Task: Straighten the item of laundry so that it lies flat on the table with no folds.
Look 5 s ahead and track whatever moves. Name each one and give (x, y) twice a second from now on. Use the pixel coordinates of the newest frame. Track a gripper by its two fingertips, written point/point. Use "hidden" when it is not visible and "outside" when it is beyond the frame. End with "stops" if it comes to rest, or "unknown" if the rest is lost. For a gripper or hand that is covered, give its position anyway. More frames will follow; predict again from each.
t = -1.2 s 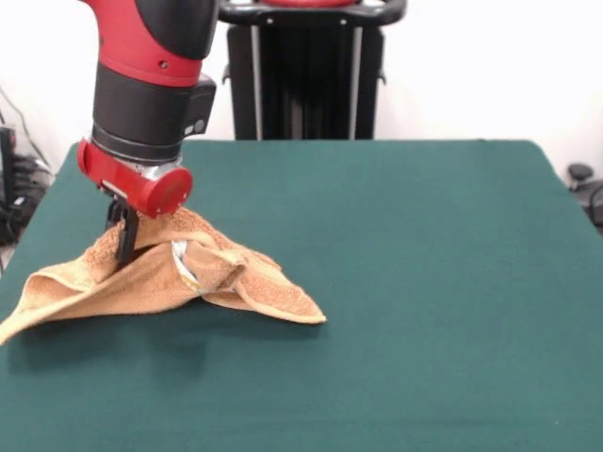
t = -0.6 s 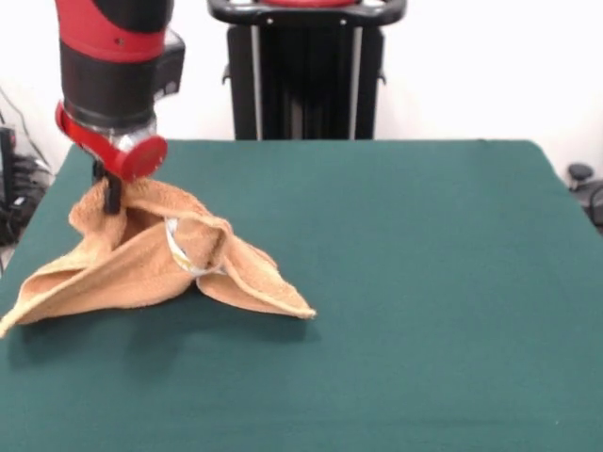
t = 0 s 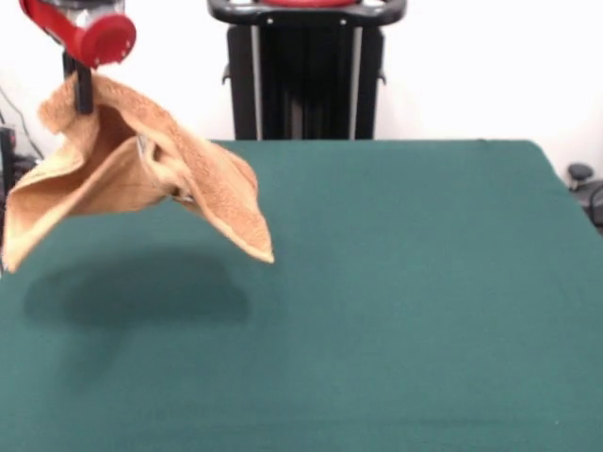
orange towel: (138, 167) (119, 150) (113, 178) (114, 222) (125, 236) (138, 208) (152, 167) (156, 154) (158, 160) (150, 202) (148, 236)
gripper: (78, 108)/(77, 108) (62, 78)/(61, 78) (50, 121)/(50, 120) (63, 196)/(63, 196) (94, 227)/(93, 226) (94, 164)/(94, 164) (100, 104)/(100, 104) (100, 100)/(100, 100) (102, 104)/(101, 103) (96, 153)/(95, 153) (87, 216)/(87, 216)

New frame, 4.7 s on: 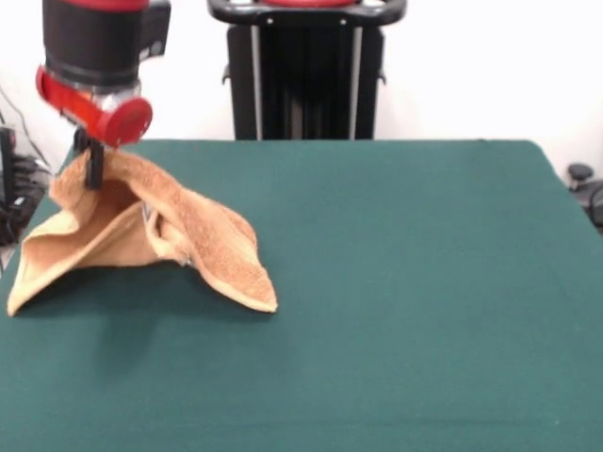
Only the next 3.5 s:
orange towel: (143, 228) (151, 242) (149, 241) (145, 239) (144, 244) (147, 248) (145, 239) (122, 225)
gripper: (87, 184)/(87, 184) (94, 222)/(93, 221) (93, 214)/(92, 213) (88, 201)/(88, 201) (72, 213)/(71, 213) (82, 230)/(82, 230) (91, 205)/(90, 205) (53, 194)/(53, 194)

